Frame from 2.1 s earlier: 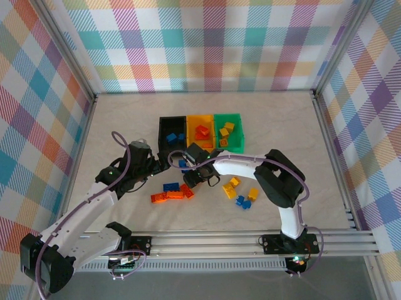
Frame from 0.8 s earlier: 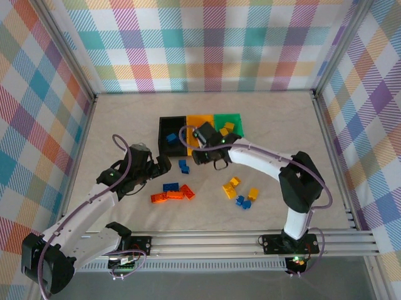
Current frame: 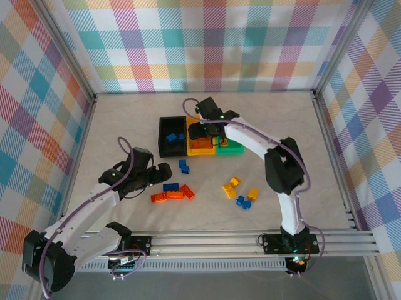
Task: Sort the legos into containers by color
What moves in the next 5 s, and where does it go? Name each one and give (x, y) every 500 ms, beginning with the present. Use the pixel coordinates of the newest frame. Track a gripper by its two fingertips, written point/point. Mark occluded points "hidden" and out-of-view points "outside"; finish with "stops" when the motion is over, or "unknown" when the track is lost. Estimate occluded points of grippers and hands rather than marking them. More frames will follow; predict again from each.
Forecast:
small blue lego brick: (185, 169) hidden hidden hidden hidden hidden hidden hidden (178, 134) stops
long yellow lego brick: (229, 191) (229, 191) (229, 191) (229, 191) (229, 191) (229, 191) (229, 191) (229, 191) (229, 191) hidden (220, 171)
robot's left gripper: (148, 179)/(167, 171) (173, 175)/(192, 176) (177, 170)/(190, 172) (183, 169)/(189, 170) (177, 154)/(183, 153) (171, 133)/(176, 132) (169, 133)/(187, 128) (172, 150)/(192, 144) (164, 169)/(184, 163) stops
robot's right gripper: (193, 134)/(207, 130) (206, 150)/(221, 147) (212, 148)/(228, 145) (213, 146)/(228, 144) (214, 148)/(229, 146) (216, 151)/(232, 149) (218, 156)/(235, 154) (228, 176)/(242, 175) (223, 192)/(236, 189) (227, 196)/(236, 193) (219, 179)/(225, 177)

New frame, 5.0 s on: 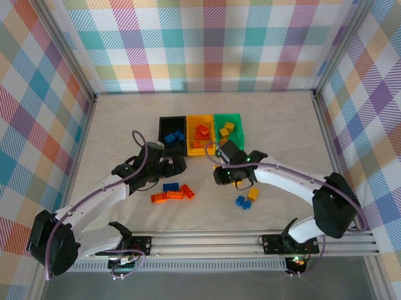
long yellow lego brick: (220, 171) hidden (224, 136) stops
robot's left gripper: (162, 171)/(182, 164) (163, 173)/(183, 166) (163, 174)/(183, 167) (164, 174)/(183, 167) (163, 177)/(182, 171) (162, 177)/(181, 171) (162, 178)/(181, 171) (163, 179)/(182, 173) (163, 178)/(183, 172) (164, 175)/(183, 170) (163, 178)/(183, 175)
robot's right gripper: (218, 178)/(225, 176) (221, 133)/(228, 133) (220, 133)/(235, 134) (231, 172)/(247, 176) (229, 185)/(245, 186) (231, 185)/(244, 184) (232, 184)/(243, 183) (232, 182)/(242, 181) (231, 166)/(240, 165) (223, 132)/(233, 131) (221, 130)/(236, 130)

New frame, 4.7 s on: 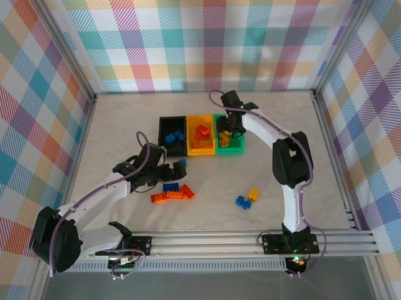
small blue lego brick: (182, 163) (182, 163) hidden hidden hidden hidden hidden (178, 147) stops
robot's left gripper: (162, 177)/(182, 171) (164, 179)/(186, 178) (173, 164)/(191, 165) (177, 164)/(188, 164) (178, 165)/(185, 165) (167, 135)/(174, 133) (167, 134)/(182, 129) (159, 138)/(179, 130) (151, 154)/(171, 144) (151, 156)/(171, 146) (149, 166)/(169, 157)
robot's right gripper: (221, 129)/(235, 128) (220, 138)/(235, 138) (223, 140)/(238, 140) (225, 138)/(241, 139) (226, 138)/(241, 139) (226, 143)/(240, 144) (209, 165)/(223, 163) (188, 201)/(200, 191) (185, 200)/(194, 190) (196, 194)/(201, 189) (204, 137)/(210, 135)

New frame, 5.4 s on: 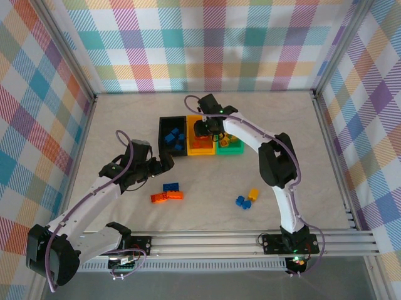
long blue lego brick: (171, 187) hidden hidden hidden hidden hidden hidden (179, 138) stops
robot's left gripper: (150, 171)/(169, 162) (155, 180)/(176, 175) (159, 189)/(181, 190) (165, 188)/(179, 190) (169, 165)/(183, 165) (171, 136)/(184, 133) (169, 134)/(188, 130) (150, 140)/(172, 132) (134, 157)/(155, 147) stops
robot's right gripper: (198, 132)/(208, 130) (197, 133)/(212, 130) (203, 147)/(218, 144) (204, 145)/(219, 143) (205, 145)/(220, 143) (209, 152)/(225, 150) (200, 168)/(214, 162) (174, 194)/(186, 182) (173, 207)/(182, 194) (177, 201)/(181, 195) (191, 192)/(195, 188)

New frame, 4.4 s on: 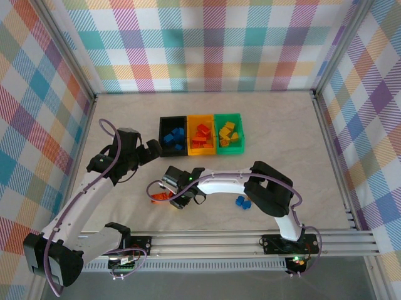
long red lego brick: (176, 196) hidden hidden hidden hidden (196, 134) (196, 134) (196, 134) (196, 134) hidden (195, 134)
robot's left gripper: (134, 159)/(155, 148) (134, 159)/(155, 149) (136, 166)/(157, 155) (139, 171)/(159, 160) (148, 177)/(169, 170) (149, 197)/(172, 195) (151, 203)/(168, 202) (154, 199)/(167, 198) (170, 170)/(183, 169) (196, 129)/(208, 129) (196, 125)/(217, 125)
robot's right gripper: (176, 202)/(181, 195) (187, 197)/(191, 192) (199, 141)/(205, 139) (195, 130)/(202, 129) (194, 135)/(210, 133) (202, 150)/(218, 148) (202, 148)/(218, 146) (203, 148)/(219, 146) (212, 150)/(229, 149) (221, 156)/(237, 155) (226, 164)/(243, 163)

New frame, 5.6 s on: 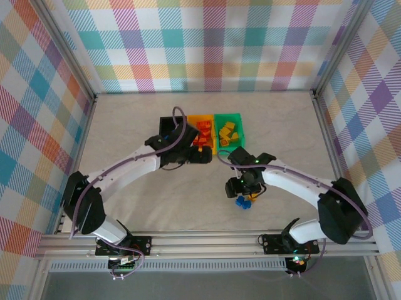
small blue lego brick: (240, 201) (240, 201) hidden hidden hidden hidden (172, 147) stops
small blue lego brick: (246, 204) (246, 204) (246, 204) (246, 204) (246, 204) (246, 204) (246, 204) (246, 204) (246, 204) (239, 199) hidden
robot's left gripper: (185, 155)/(207, 155) (157, 178)/(178, 174) (155, 177)/(176, 171) (150, 177)/(172, 171) (143, 188)/(165, 181) (143, 188)/(165, 181) (147, 187)/(168, 180) (167, 184)/(188, 180) (167, 184)/(188, 180) (164, 185)/(185, 181) (152, 191)/(173, 186)
robot's right gripper: (231, 194)/(245, 191) (233, 201)/(245, 197) (234, 202)/(244, 198) (219, 182)/(226, 180) (171, 140)/(178, 138) (161, 134)/(175, 130) (204, 167)/(220, 164) (232, 198)/(249, 197) (236, 205)/(252, 204) (235, 198)/(242, 197) (187, 153)/(193, 152)

